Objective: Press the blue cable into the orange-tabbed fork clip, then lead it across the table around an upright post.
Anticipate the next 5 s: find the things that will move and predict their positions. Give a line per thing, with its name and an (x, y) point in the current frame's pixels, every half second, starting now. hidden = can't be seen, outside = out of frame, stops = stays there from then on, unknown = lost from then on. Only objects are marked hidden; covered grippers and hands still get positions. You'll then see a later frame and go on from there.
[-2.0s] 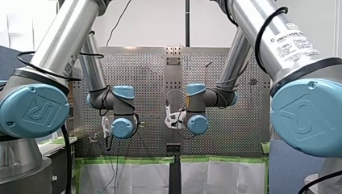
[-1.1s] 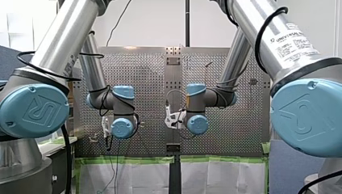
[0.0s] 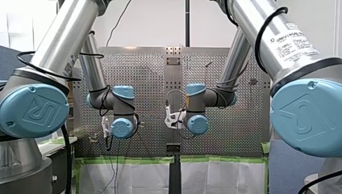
blue cable: (122, 145) (122, 145) (122, 145) (122, 145) (122, 145) (120, 146) (117, 147) (115, 145) (114, 143) (114, 145) (114, 147)
robot's left gripper: (134, 118) (134, 118) (134, 118) (134, 118) (134, 118) (133, 120) (125, 129) (124, 127) (120, 122) (119, 117) (114, 126)
robot's right gripper: (183, 114) (183, 114) (183, 114) (183, 114) (183, 114) (183, 114) (181, 128) (182, 130) (177, 113) (173, 117) (170, 125)

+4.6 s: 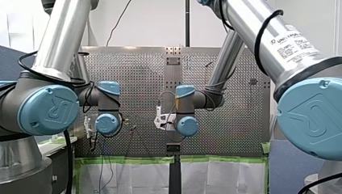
robot's left gripper: (118, 118) (113, 127) (116, 129) (117, 136) (119, 134) (119, 135) (120, 134) (121, 134) stops
robot's right gripper: (172, 118) (170, 127) (173, 135) (176, 139) (177, 135) (177, 134) (179, 134) (181, 134) (182, 138) (184, 138) (186, 137)

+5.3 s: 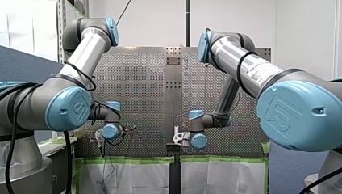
robot's left gripper: (122, 131) (122, 129) (119, 130) (120, 132) (122, 139) (120, 141) (125, 132) (128, 132) stops
robot's right gripper: (188, 136) (189, 132) (192, 132) (192, 133) (193, 134) stops

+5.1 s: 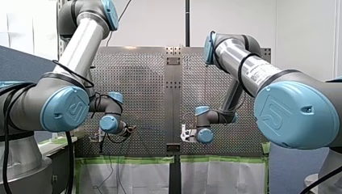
robot's left gripper: (129, 132) (134, 129) (142, 124) (145, 130) (145, 127) (144, 125) (143, 130) stops

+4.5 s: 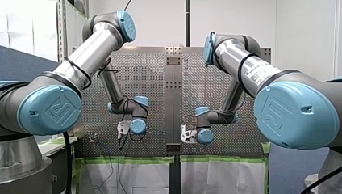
blue cable: (125, 148) (126, 146) (128, 144) (130, 141) (132, 136) (133, 131) (135, 127) (137, 123) (138, 118) (140, 118) (141, 115)
robot's left gripper: (142, 129) (144, 129) (147, 124) (151, 113) (153, 101) (154, 78) (155, 58) (162, 59) (167, 52) (175, 55) (179, 44)
robot's right gripper: (195, 136) (195, 136) (196, 132) (192, 116) (191, 97) (191, 76) (195, 56) (201, 48) (206, 47) (212, 48) (219, 48)

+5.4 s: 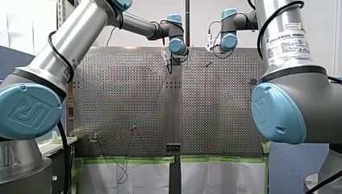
blue cable: (143, 115) (144, 113) (146, 114) (147, 115) (148, 114) (149, 114) (152, 112) (156, 109) (160, 106) (165, 102) (170, 99)
robot's left gripper: (185, 51) (188, 53) (191, 59) (192, 65) (191, 71) (191, 73) stops
robot's right gripper: (223, 48) (227, 49) (229, 55) (231, 60) (230, 65) (229, 75) (231, 87) (233, 98) (233, 107) (239, 121) (247, 133)

